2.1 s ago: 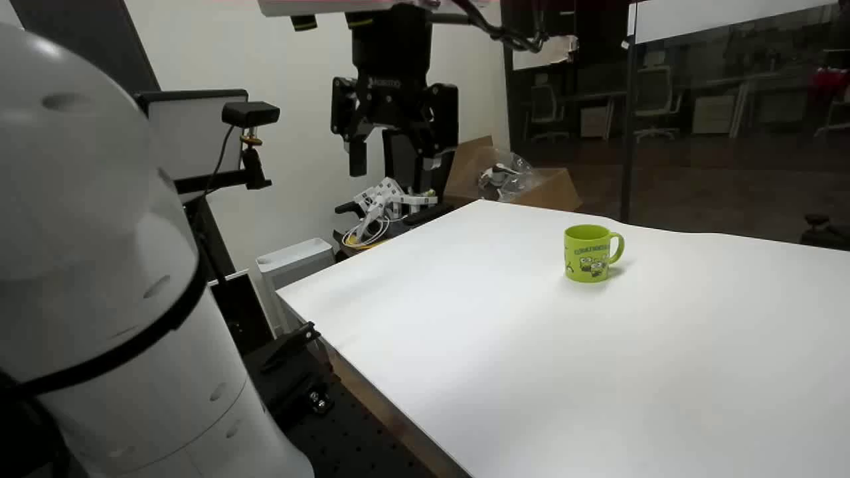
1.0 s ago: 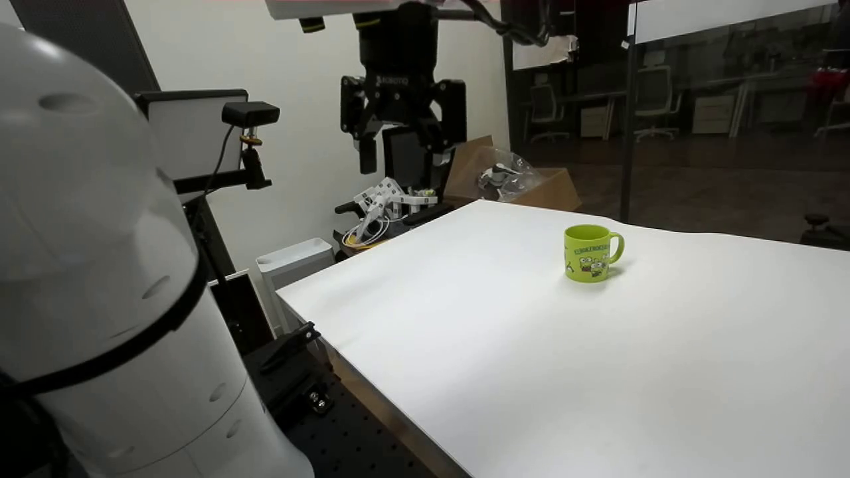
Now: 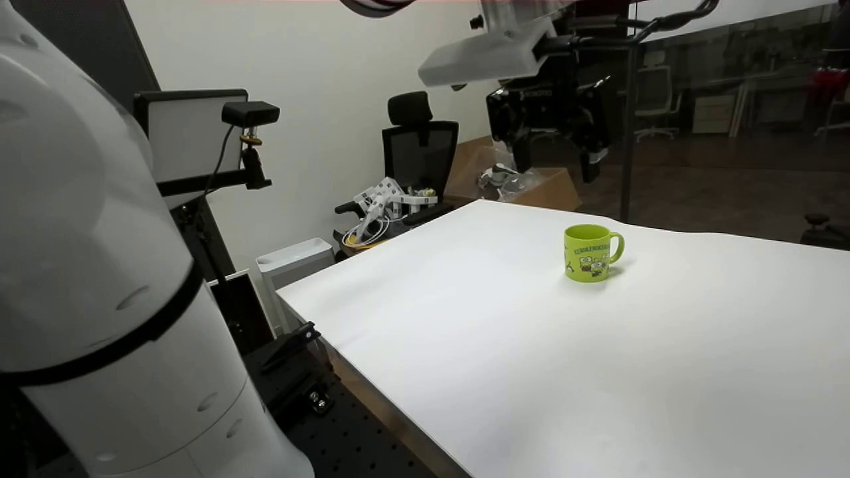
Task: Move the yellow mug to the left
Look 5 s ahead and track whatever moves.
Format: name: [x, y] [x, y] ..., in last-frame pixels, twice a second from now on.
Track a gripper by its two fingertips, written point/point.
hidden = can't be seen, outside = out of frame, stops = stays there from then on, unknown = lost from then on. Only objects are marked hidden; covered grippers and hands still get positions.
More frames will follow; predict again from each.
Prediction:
gripper: [592, 177]/[530, 169] [663, 178]/[605, 162] [701, 212]/[649, 196] [678, 206]/[622, 197] [637, 213]/[586, 208] [639, 221]/[588, 215] [649, 239]/[599, 232] [653, 240]/[604, 233] [645, 227]/[598, 223] [640, 229]/[595, 225] [638, 230]/[593, 225]

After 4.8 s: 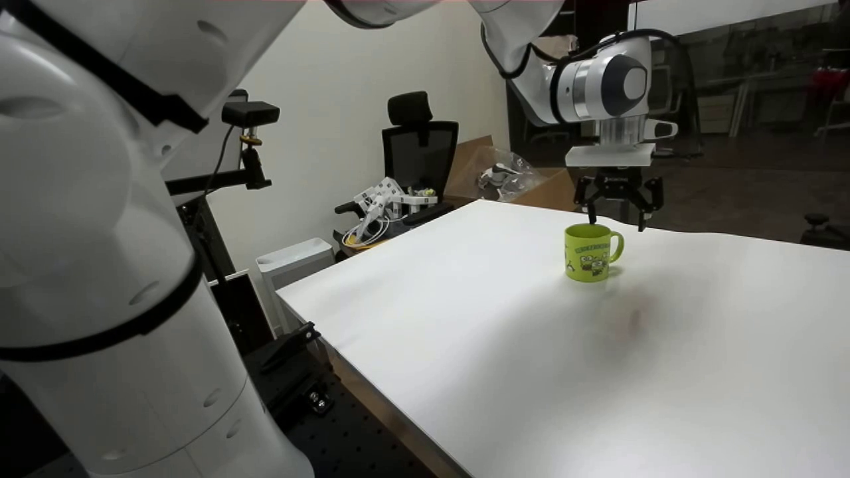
yellow-green mug: [590, 254] [584, 255] [579, 256] [579, 257] [579, 257] [579, 258] [577, 258] [575, 259] [564, 259] [531, 259] [523, 262]
gripper: [640, 229]/[594, 225] [631, 234]/[588, 227] [612, 238]/[572, 227] [614, 232]/[575, 221] [617, 249]/[576, 237] [620, 265]/[591, 256] [611, 261]/[603, 258] [607, 259]/[603, 258] [586, 256]/[581, 255] [549, 256]/[545, 255] [538, 257]/[535, 256]

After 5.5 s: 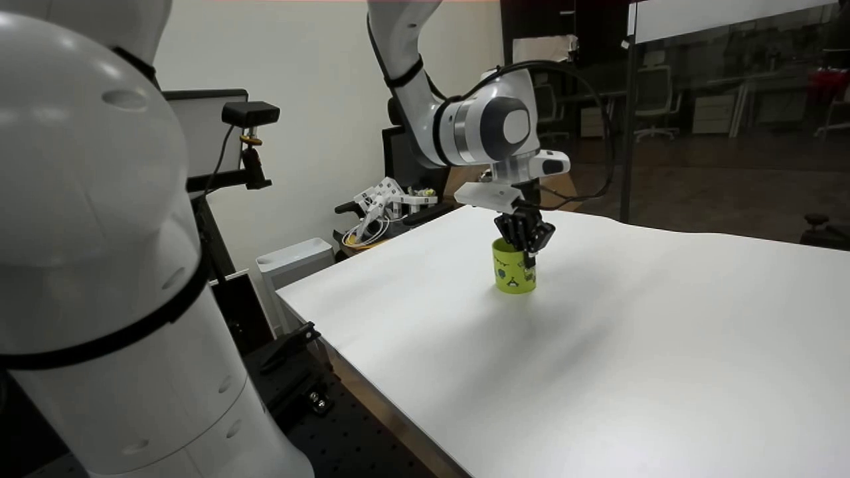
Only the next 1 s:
gripper: [531, 264]/[526, 262] [543, 263]/[520, 255] [545, 240]/[509, 230]

